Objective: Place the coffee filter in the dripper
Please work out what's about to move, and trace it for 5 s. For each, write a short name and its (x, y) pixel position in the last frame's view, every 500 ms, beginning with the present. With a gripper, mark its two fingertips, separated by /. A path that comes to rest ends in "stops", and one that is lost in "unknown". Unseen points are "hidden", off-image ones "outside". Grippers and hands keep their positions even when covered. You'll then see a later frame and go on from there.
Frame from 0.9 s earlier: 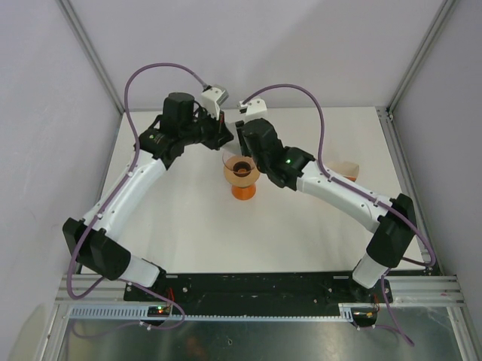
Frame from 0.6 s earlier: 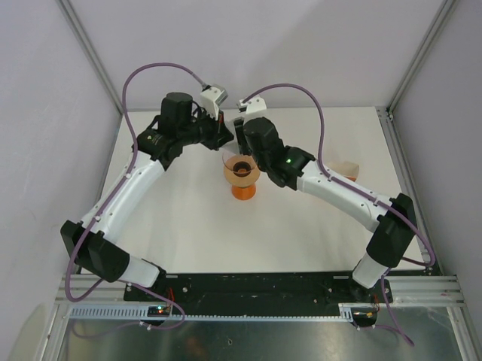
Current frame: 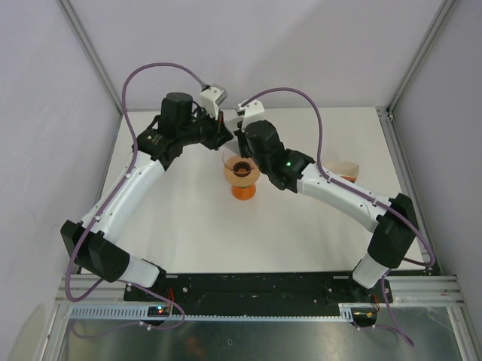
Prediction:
white paper coffee filter: (234, 138) (236, 136) (235, 139) (233, 151) (235, 156) (240, 157) (240, 157) (240, 158) stops
robot's left gripper: (233, 136)/(233, 136) (228, 133)/(231, 135) (218, 126)/(230, 133) (217, 132)/(228, 138) (219, 136)/(229, 142) (218, 137)/(229, 143) (202, 131)/(216, 138) (191, 137)/(205, 142) stops
robot's right gripper: (243, 135)/(243, 135) (252, 134)/(252, 134) (246, 144)/(246, 144) (243, 160)/(243, 160) (239, 161)/(247, 158) (240, 149)/(253, 144) (241, 144)/(243, 143) (240, 159)/(240, 159) (241, 172)/(241, 172) (241, 172)/(241, 172) (242, 167)/(242, 167)

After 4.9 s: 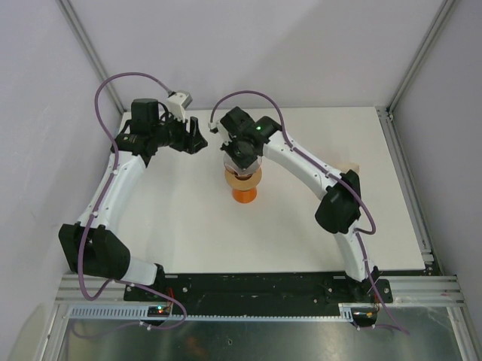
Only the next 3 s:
robot's left gripper: (193, 138)/(207, 143) (195, 139)/(208, 145) (189, 139)/(206, 146) (162, 154)/(184, 157) (157, 169)/(179, 171) (157, 172)/(178, 173) (157, 173)/(179, 174)
robot's right gripper: (242, 167)/(242, 167) (242, 157)/(245, 155) (283, 141)/(302, 134) (344, 158)/(370, 161) (350, 174)/(376, 179) (350, 177)/(375, 182) (349, 180)/(373, 185)

